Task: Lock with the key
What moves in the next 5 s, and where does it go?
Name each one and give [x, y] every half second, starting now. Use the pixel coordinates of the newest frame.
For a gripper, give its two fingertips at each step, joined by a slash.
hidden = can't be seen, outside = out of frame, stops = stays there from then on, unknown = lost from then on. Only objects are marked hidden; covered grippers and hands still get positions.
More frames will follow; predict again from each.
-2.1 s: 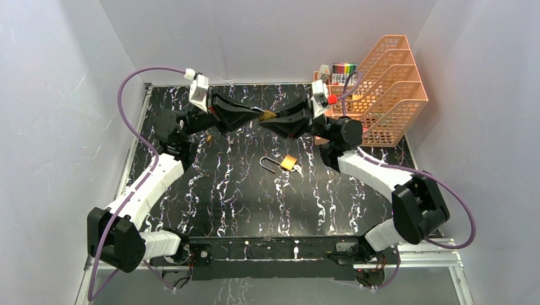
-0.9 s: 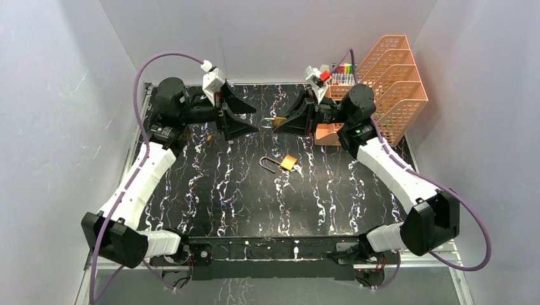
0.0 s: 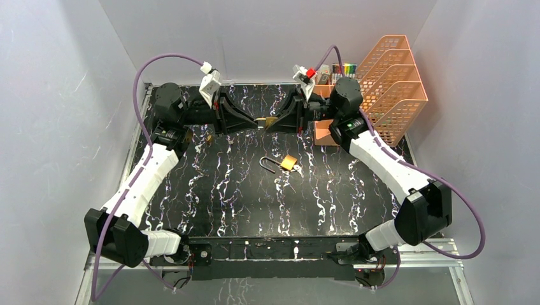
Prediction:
robot's left gripper: [259, 123]/[259, 125] [259, 125]/[259, 126] [257, 125]/[257, 126] [255, 122]/[255, 123] [251, 122]/[249, 142] [256, 133]/[252, 145] [262, 135]/[259, 141] [265, 131]/[259, 145] [266, 126]/[262, 139] [264, 129]/[263, 132] [264, 129]/[264, 131]
robot's right gripper: [265, 128]/[264, 126] [262, 132]/[261, 125] [262, 128]/[262, 123] [263, 124]/[263, 124] [276, 121]/[275, 120] [274, 128]/[274, 128] stops

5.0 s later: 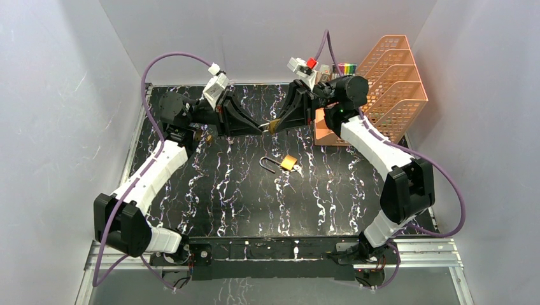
small brass padlock: [271, 126] [272, 125] [272, 122] [271, 121] [269, 120] [263, 117] [259, 105] [266, 110] [269, 114] [265, 112] [257, 112]
robot's left gripper: [264, 129]/[264, 131] [266, 128]/[265, 130] [266, 127]/[265, 128] [266, 125]/[266, 126] [265, 127]/[265, 128] [261, 124]/[261, 125] [254, 101]/[255, 102] [260, 104]/[261, 105] [262, 108]/[263, 109] [258, 105]/[259, 106] [250, 102]/[251, 103]
robot's right gripper: [272, 128]/[272, 127] [272, 126]/[271, 125] [271, 124]/[270, 123] [270, 123]/[270, 122] [265, 124]/[265, 123] [262, 123]/[262, 122] [255, 108]/[255, 106] [256, 123]/[257, 111] [269, 125]/[270, 116] [276, 118]/[276, 117] [281, 117]/[281, 117]

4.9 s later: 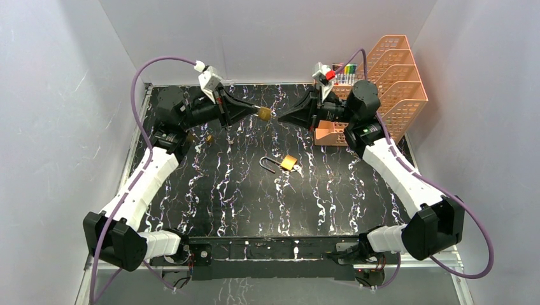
small brass padlock: [262, 112] [222, 110] [209, 140] [199, 164] stops
small silver key: [278, 119] [283, 132] [252, 150] [226, 165] [219, 166] stops
robot's left gripper: [255, 105]/[256, 106] [217, 106]/[219, 107] [201, 148]/[202, 148] [195, 163]/[196, 163] [192, 160]/[193, 160] [195, 157]/[196, 157] [195, 158]/[197, 158] [191, 153]/[203, 153] [190, 140]/[212, 139] [197, 134]/[218, 134] [198, 135]/[218, 135]
robot's right gripper: [278, 117]/[278, 117] [282, 131]/[282, 131] [244, 151]/[244, 151] [225, 163]/[225, 163] [219, 168]/[219, 168] [218, 168]/[218, 168] [216, 164]/[219, 162] [218, 165]/[229, 156] [279, 133]/[295, 121] [288, 161]/[298, 145] [288, 169]/[297, 152]

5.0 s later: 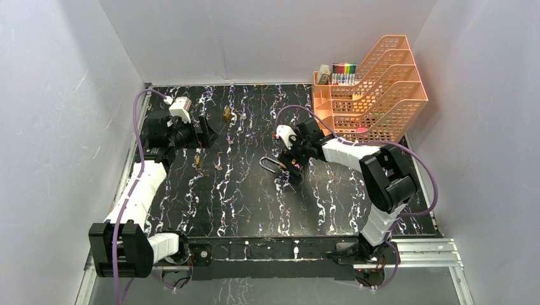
large long-shackle brass padlock: [281, 163] [278, 163] [276, 161] [273, 156] [270, 151] [270, 149] [270, 149] [266, 143] [264, 140] [269, 127] [271, 114]
large padlock's keys on ring: [297, 169] [296, 169] [293, 169] [289, 167] [286, 165] [286, 165] [287, 163] [283, 160] [281, 156] [284, 140] [288, 126]
robot's left gripper: [197, 135]/[218, 135] [198, 136]/[219, 136] [200, 136]/[221, 137] [237, 140]/[246, 150] [248, 129]/[249, 148] [250, 129]/[249, 146] [252, 131]/[248, 147] [257, 137]/[252, 149] [260, 139]/[259, 140] [263, 125]/[263, 126] [262, 107]/[262, 109]
robot's right gripper: [287, 169]/[297, 152] [284, 170]/[292, 156] [282, 167]/[289, 157] [269, 162]/[270, 156] [275, 157]/[274, 152] [279, 155]/[276, 151] [279, 155]/[275, 152] [275, 149]/[272, 147] [272, 148]/[269, 147] [284, 125]/[285, 114] [279, 124]/[286, 102]

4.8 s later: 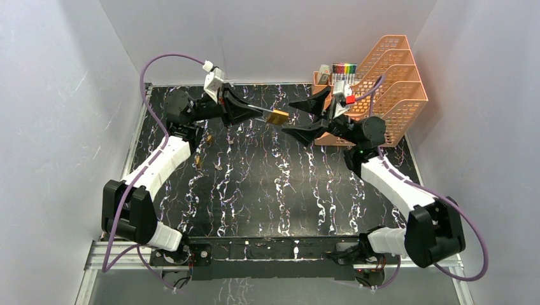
large long-shackle brass padlock: [271, 115] [271, 113] [273, 111] [281, 109] [281, 109] [272, 112] [270, 111] [270, 108] [270, 107] [272, 105] [273, 103]
robot's left gripper: [263, 110]/[263, 111] [262, 107]/[262, 109] [262, 105]/[262, 107] [241, 90]/[243, 115] [253, 116]/[246, 138] [256, 124]/[253, 131] [255, 124]/[254, 126] [256, 121]/[255, 123] [257, 117]/[256, 119] [259, 117]/[258, 119] [264, 115]/[263, 117]
robot's right gripper: [282, 125]/[289, 103] [271, 121]/[275, 99] [262, 118]/[264, 109] [281, 109]/[282, 106] [274, 115]/[273, 113] [270, 112]/[269, 110] [268, 112]/[267, 109] stops

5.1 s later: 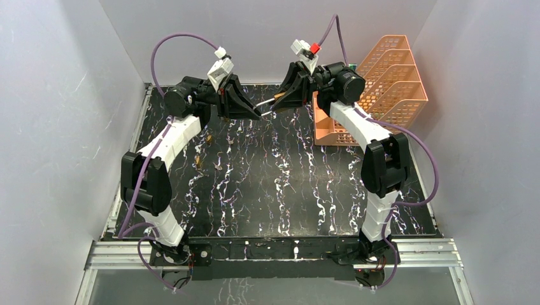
large long-shackle brass padlock: [273, 103] [267, 101] [262, 96] [264, 102] [264, 106] [261, 107] [258, 105] [256, 102] [246, 101] stops
large padlock's keys on ring: hidden hidden hidden hidden [278, 123] [274, 123] [271, 121] [267, 119] [257, 118] [253, 118] [250, 119]
robot's left gripper: [264, 115]/[263, 117] [259, 114]/[259, 116] [250, 86]/[251, 87] [252, 86]/[253, 88] [252, 89]/[253, 90] [249, 90]/[250, 91] [247, 88]/[248, 90] [246, 87]/[247, 88] [245, 83]/[246, 85] stops
robot's right gripper: [268, 108]/[266, 105] [267, 109]/[265, 105] [260, 97]/[260, 94] [259, 111]/[262, 101] [263, 126]/[269, 107] [268, 120]/[272, 111] [268, 126]/[273, 113] [266, 125]/[271, 111] [264, 123]/[270, 106] [260, 124]/[265, 108] [250, 121]/[251, 112]

